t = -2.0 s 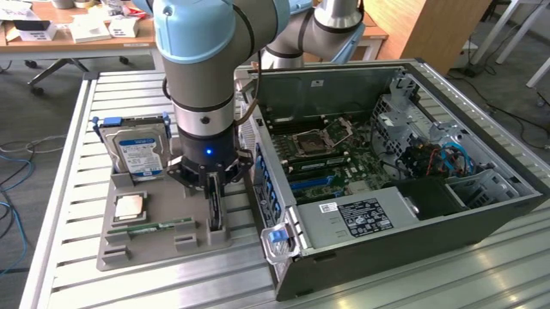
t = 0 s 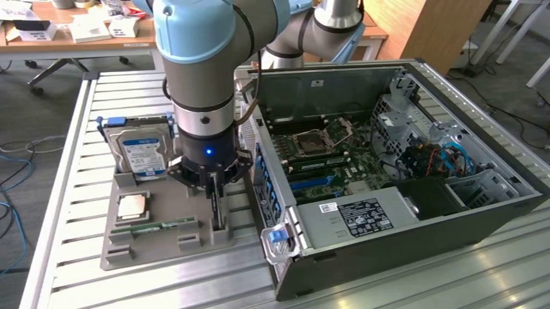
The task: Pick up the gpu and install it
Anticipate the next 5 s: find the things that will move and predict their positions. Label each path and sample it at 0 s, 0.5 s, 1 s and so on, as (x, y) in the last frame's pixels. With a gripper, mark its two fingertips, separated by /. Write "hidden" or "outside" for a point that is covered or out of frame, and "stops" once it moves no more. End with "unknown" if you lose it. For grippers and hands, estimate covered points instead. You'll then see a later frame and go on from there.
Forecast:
graphics card with black fan: (216, 196) (216, 196) (216, 195) (215, 192) (215, 188) (214, 185) (213, 178) (212, 169) (212, 160) (211, 149) (210, 138)
gripper: (220, 193)/(211, 194) (220, 193)/(211, 194) (220, 193)/(211, 194) (220, 190)/(211, 191) (220, 186)/(210, 188) (220, 181)/(210, 183) (219, 174)/(209, 175) (218, 165)/(208, 166) (218, 156)/(207, 157) (217, 145)/(206, 147) (216, 135)/(205, 136)

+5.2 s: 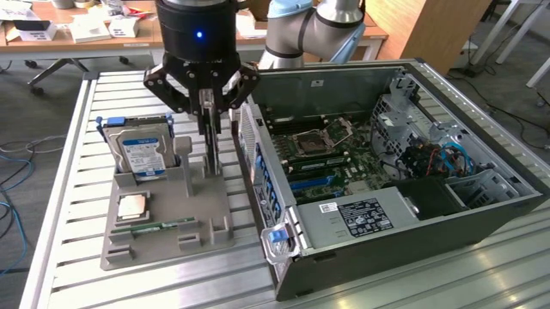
graphics card with black fan: (210, 133) (209, 121) (208, 110) (207, 100) (217, 99) (228, 98) (238, 97) (248, 96) (262, 96) (277, 95) (292, 94)
gripper: (216, 130)/(204, 131) (215, 118)/(203, 119) (215, 106)/(202, 107) (214, 98)/(201, 99) (214, 98)/(201, 99) (221, 98)/(208, 98) (235, 96)/(222, 97) (250, 95)/(238, 96) (264, 94)/(251, 94) (278, 92)/(266, 93) (293, 91)/(281, 92)

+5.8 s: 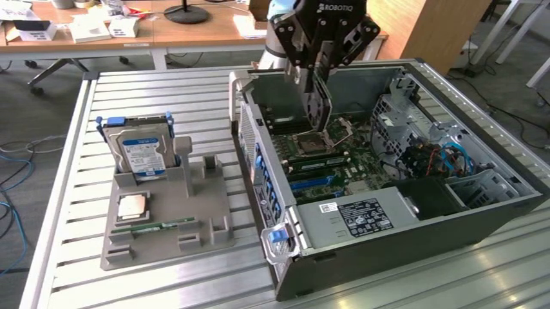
graphics card with black fan: (315, 93) (330, 90) (342, 88) (354, 87) (365, 85) (377, 84) (386, 83) (392, 82) (397, 81) (403, 79) (407, 78)
gripper: (316, 89)/(305, 89) (331, 88)/(320, 88) (345, 86)/(334, 87) (358, 85)/(348, 85) (371, 84)/(361, 84) (383, 83)/(374, 83) (395, 81)/(386, 82) (407, 80)/(398, 81) (415, 79)/(406, 80) stops

